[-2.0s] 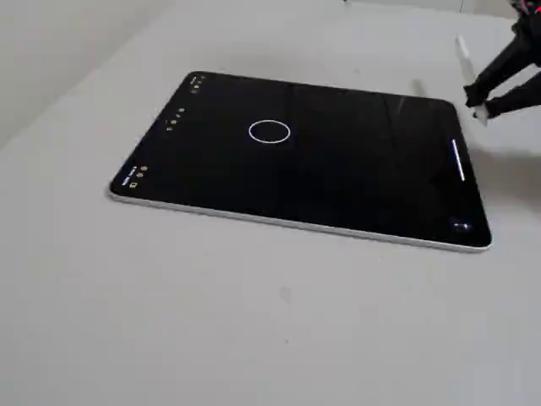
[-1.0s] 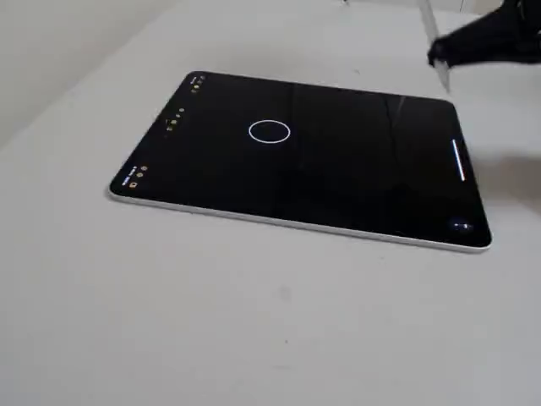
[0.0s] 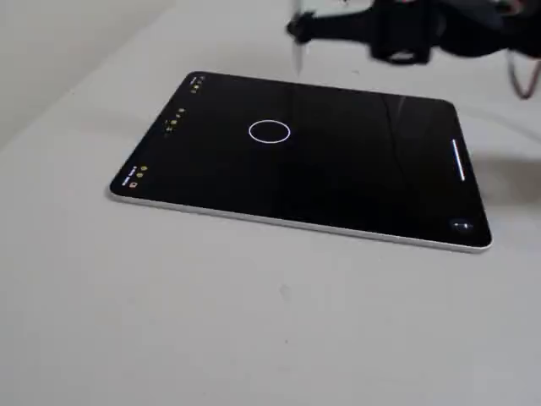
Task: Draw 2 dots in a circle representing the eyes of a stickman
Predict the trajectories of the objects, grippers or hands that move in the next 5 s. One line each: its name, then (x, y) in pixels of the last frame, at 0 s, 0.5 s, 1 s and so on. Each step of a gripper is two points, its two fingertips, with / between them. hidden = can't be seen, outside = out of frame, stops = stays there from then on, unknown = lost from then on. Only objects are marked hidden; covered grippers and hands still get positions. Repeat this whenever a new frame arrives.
white stylus: (297, 12) (257, 32) (247, 43) (247, 54) (247, 58) (244, 59) (243, 59) (245, 51) (249, 19) (250, 28) (251, 37)
black robot gripper: (303, 21)/(291, 30) (269, 58)/(256, 68) (261, 72)/(247, 82) (262, 83)/(249, 94) (263, 87)/(251, 98) (260, 88)/(248, 100) (259, 88)/(247, 100) (260, 80)/(247, 90) (260, 43)/(246, 51) (262, 54)/(248, 63) (264, 65)/(251, 75)

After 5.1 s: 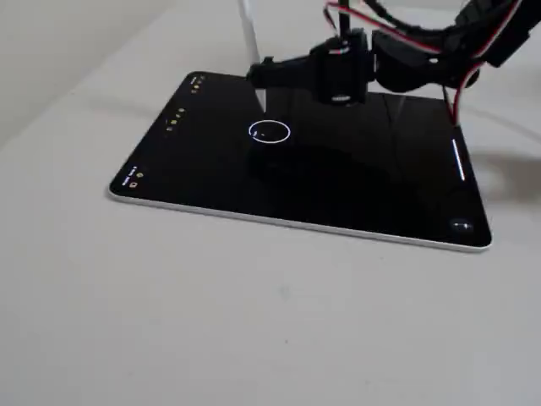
white stylus: (251, 39) (251, 43) (252, 48) (252, 52) (252, 35) (253, 18) hidden hidden (460, 6) (460, 26) (460, 59)
black robot gripper: (265, 67)/(251, 77) (265, 72)/(252, 83) (266, 78)/(253, 88) (266, 83)/(254, 94) (264, 59)/(251, 69) (261, 36)/(247, 44) outside outside (456, 13)/(461, 31) (457, 36)/(463, 54) (458, 75)/(467, 93)

